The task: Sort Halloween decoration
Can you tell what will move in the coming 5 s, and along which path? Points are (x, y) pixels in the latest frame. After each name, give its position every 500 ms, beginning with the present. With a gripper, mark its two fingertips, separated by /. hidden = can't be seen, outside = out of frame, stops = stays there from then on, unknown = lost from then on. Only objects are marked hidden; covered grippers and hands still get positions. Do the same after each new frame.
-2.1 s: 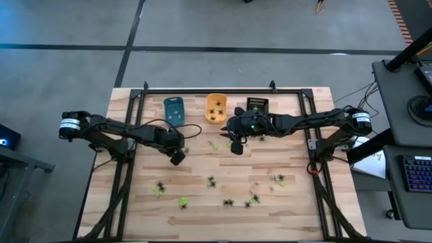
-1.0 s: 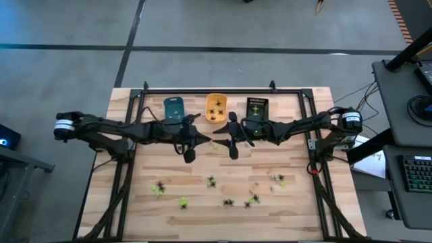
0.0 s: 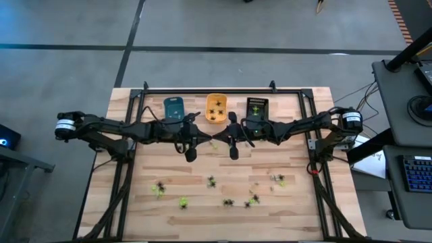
black toy spider: (213, 137) (214, 124) (214, 112) (213, 103) hidden hidden (213, 105) stops
robot's left gripper: (211, 138)/(211, 139) (208, 132)/(209, 136) (201, 122)/(202, 127) (199, 124)/(200, 129) (196, 129)/(197, 133) (188, 145)/(189, 149) (175, 170)/(176, 174) (154, 187)/(156, 190) (151, 187)/(151, 192) stops
robot's right gripper: (212, 137)/(212, 137) (214, 126)/(214, 126) (220, 106)/(220, 106) (214, 100)/(214, 100) (213, 102)/(215, 99) (216, 121)/(217, 116) (223, 143)/(224, 137) (222, 147)/(222, 141) stops

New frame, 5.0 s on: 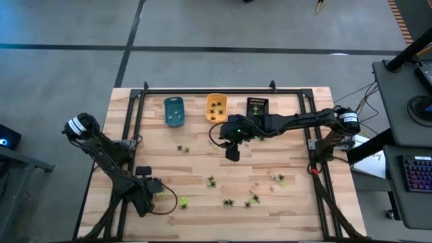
green toy spider: hidden hidden hidden (157, 190) hidden hidden hidden (158, 187) (165, 172) (175, 157) (181, 151)
robot's left gripper: (152, 187)/(152, 192) (152, 188)/(152, 191) (153, 188)/(153, 188) (156, 186)/(156, 186) (156, 184)/(156, 190) (155, 183)/(155, 188) (154, 185)/(154, 186) (155, 182)/(155, 182) (163, 172)/(163, 172) (176, 153)/(176, 153) (181, 150)/(181, 150)
robot's right gripper: (219, 146)/(219, 140) (219, 146)/(219, 140) (219, 146)/(220, 141) (220, 148)/(221, 142) (220, 149)/(220, 143) (220, 149)/(220, 143) (220, 148)/(220, 143) (220, 148)/(220, 143) (214, 150)/(214, 144) (196, 156)/(196, 149) (185, 155)/(185, 148)

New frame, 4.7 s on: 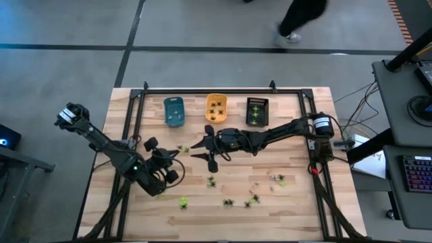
green toy spider: (179, 152) (182, 151) (182, 150) (182, 150) (186, 144) hidden hidden hidden hidden (252, 112) (252, 112)
robot's left gripper: (179, 150)/(179, 150) (182, 150)/(182, 150) (183, 150)/(183, 150) (182, 149)/(183, 151) (180, 149)/(183, 153) (180, 149)/(182, 154) (182, 152)/(185, 156) (187, 154)/(189, 157) (197, 154)/(197, 158) (205, 149)/(206, 153) (212, 152)/(212, 156)
robot's right gripper: (191, 155)/(190, 149) (183, 154)/(183, 148) (183, 150)/(183, 150) (184, 150)/(184, 150) (188, 144)/(188, 144) (243, 108)/(243, 108) (256, 108)/(256, 108) (254, 109)/(257, 106) (246, 120)/(249, 116) (244, 134)/(246, 130) (240, 137)/(241, 133)

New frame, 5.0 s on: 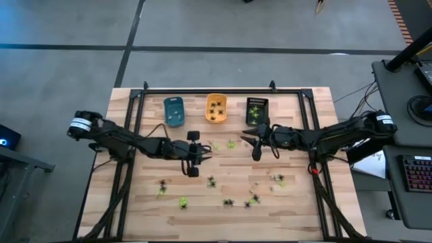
green toy spider: (215, 147) (215, 147) (215, 147) (215, 148) (216, 148) (217, 148) (218, 148) (220, 147) (222, 148) (223, 148) (226, 147)
robot's left gripper: (212, 152)/(212, 156) (214, 151)/(214, 154) (216, 145)/(216, 150) (215, 146)/(215, 152) (214, 145)/(215, 148) (214, 147)/(214, 147) (216, 148)/(216, 149) (220, 148)/(220, 148) stops
robot's right gripper: (240, 137)/(241, 133) (238, 139)/(239, 135) (238, 139)/(239, 136) (238, 139)/(239, 136) (238, 140)/(239, 136) (238, 140)/(239, 136) (238, 140)/(239, 136) (234, 147)/(235, 143) (226, 150)/(226, 143) (222, 149)/(222, 145) (223, 148)/(223, 147)

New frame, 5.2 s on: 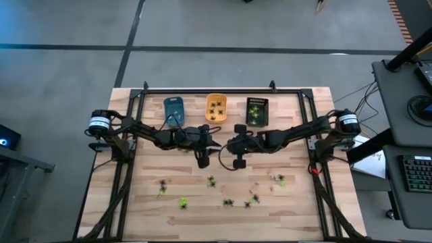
green toy spider: (227, 147) hidden hidden hidden hidden (254, 110) stops
robot's left gripper: (221, 147)/(221, 150) (220, 142)/(220, 147) (219, 142)/(220, 147) (219, 141)/(220, 146) (215, 138)/(217, 144) (209, 138)/(210, 145) (209, 140)/(210, 147) (211, 140)/(211, 147) (210, 140)/(211, 143) stops
robot's right gripper: (227, 146)/(227, 146) (254, 113)/(254, 113) (256, 111)/(259, 110) (252, 113)/(256, 110) (236, 132)/(237, 126) (236, 139)/(237, 134) stops

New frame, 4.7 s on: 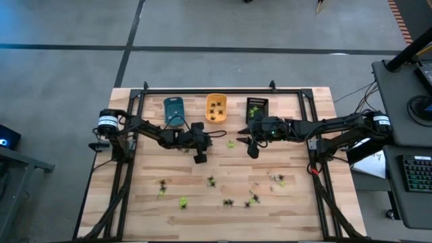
pale translucent toy spider: hidden hidden hidden (217, 144) (218, 144) (218, 144) (220, 144) (211, 132) hidden hidden hidden
robot's left gripper: (211, 142)/(211, 144) (212, 142)/(212, 142) (211, 139)/(211, 139) (217, 144)/(217, 144) (220, 141)/(221, 147) (220, 141)/(220, 146) (220, 143)/(220, 143) (210, 131)/(210, 131) (179, 109)/(179, 109) (174, 105)/(175, 106) (172, 104)/(175, 107)

